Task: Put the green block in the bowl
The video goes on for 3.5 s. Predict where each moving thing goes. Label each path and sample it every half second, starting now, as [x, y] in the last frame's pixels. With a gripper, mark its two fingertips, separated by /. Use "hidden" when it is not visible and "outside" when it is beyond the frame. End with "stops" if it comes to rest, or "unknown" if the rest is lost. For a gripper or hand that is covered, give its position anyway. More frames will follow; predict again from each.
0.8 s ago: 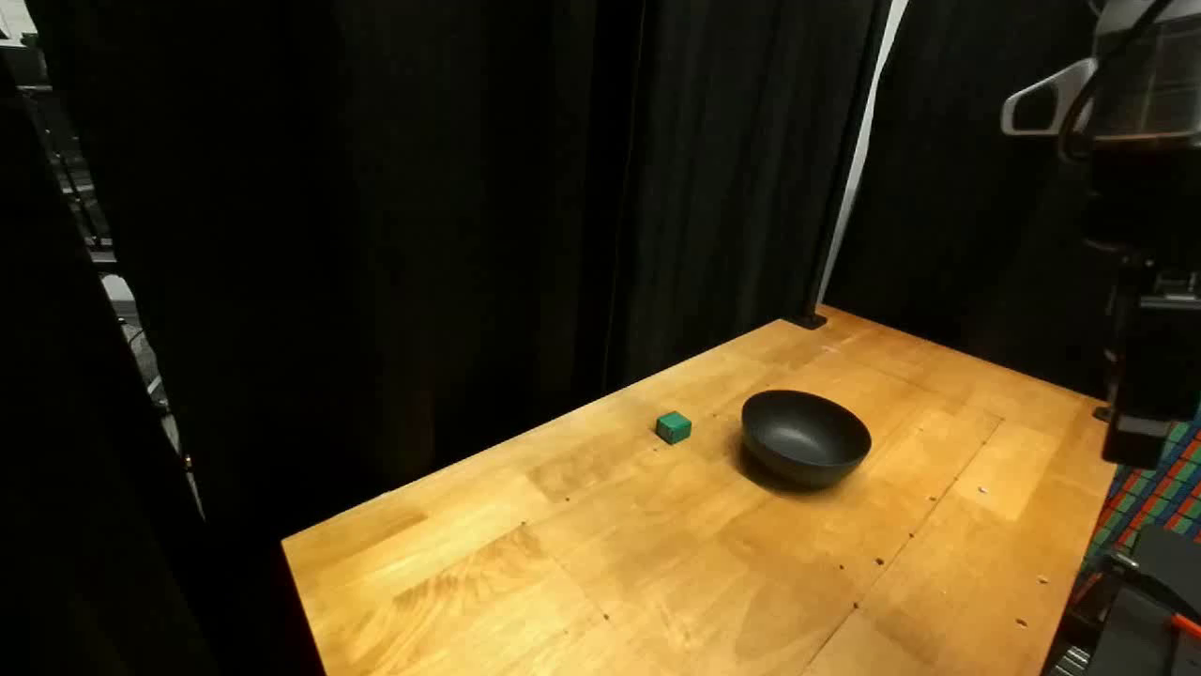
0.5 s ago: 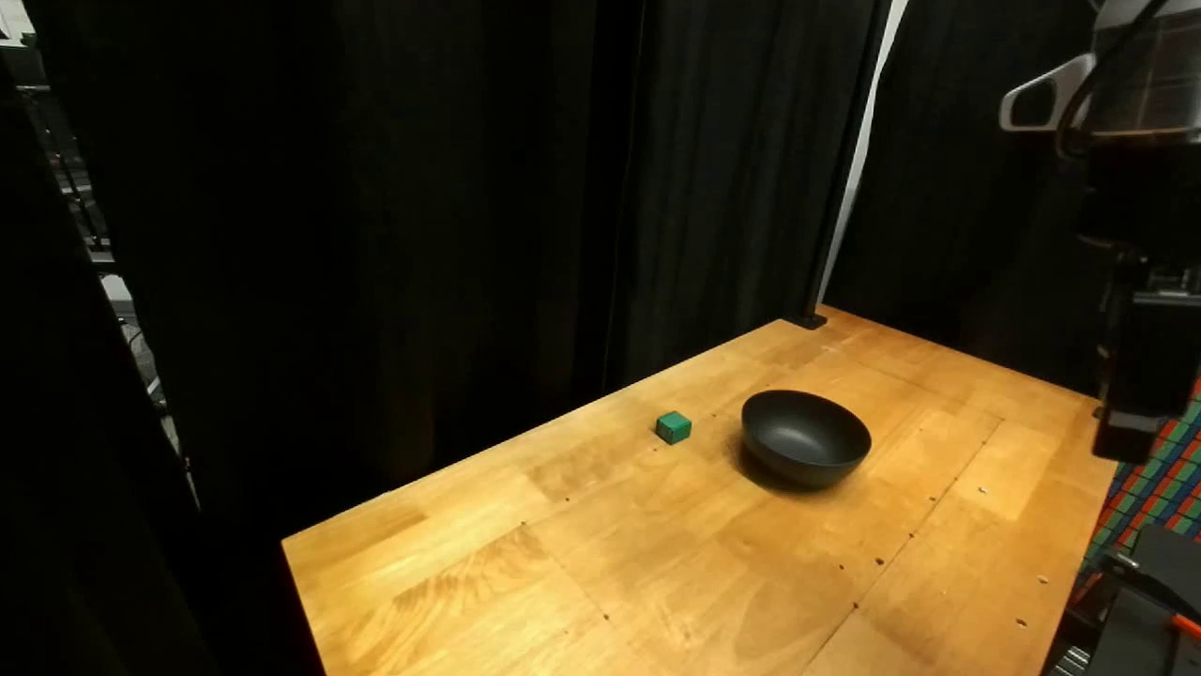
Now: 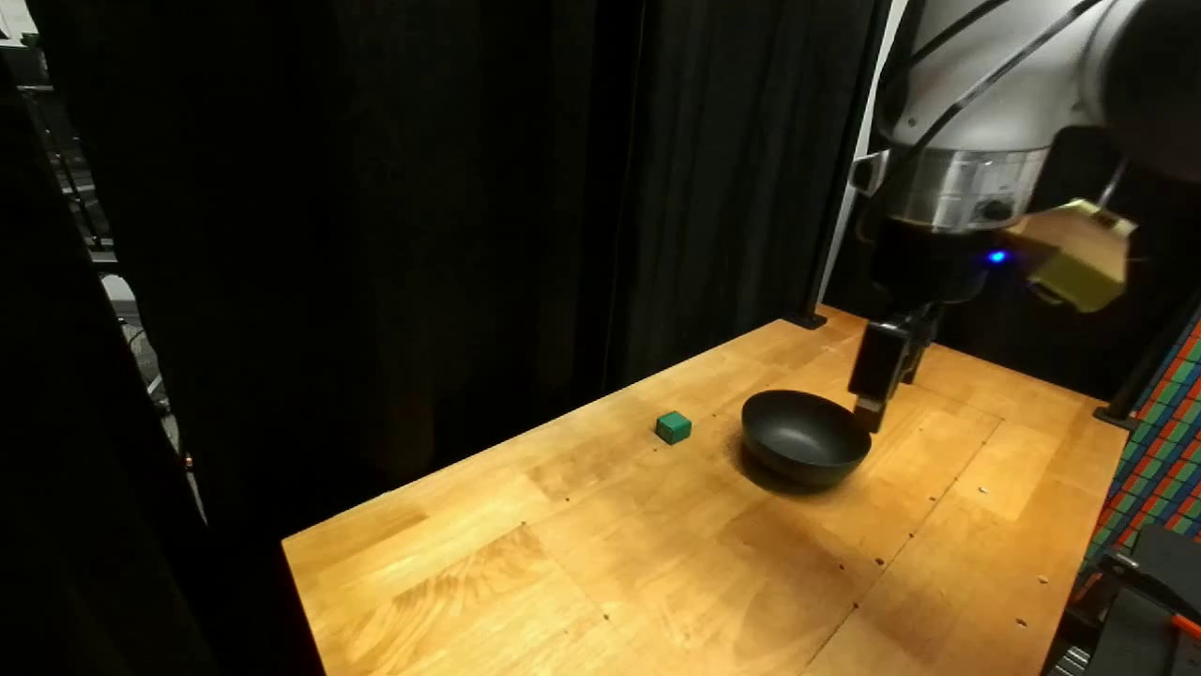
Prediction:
green block: [674, 428] [674, 428] [674, 428] [674, 428] [674, 428] [695, 430] [741, 434] [787, 438]
gripper: [894, 380]/[862, 425] [773, 412]/[736, 450] [700, 409]/[660, 444] [706, 403]/[667, 434] [696, 416]/[662, 442] [687, 424]/[667, 439] [737, 387]/[713, 405] [829, 377]/[788, 399]

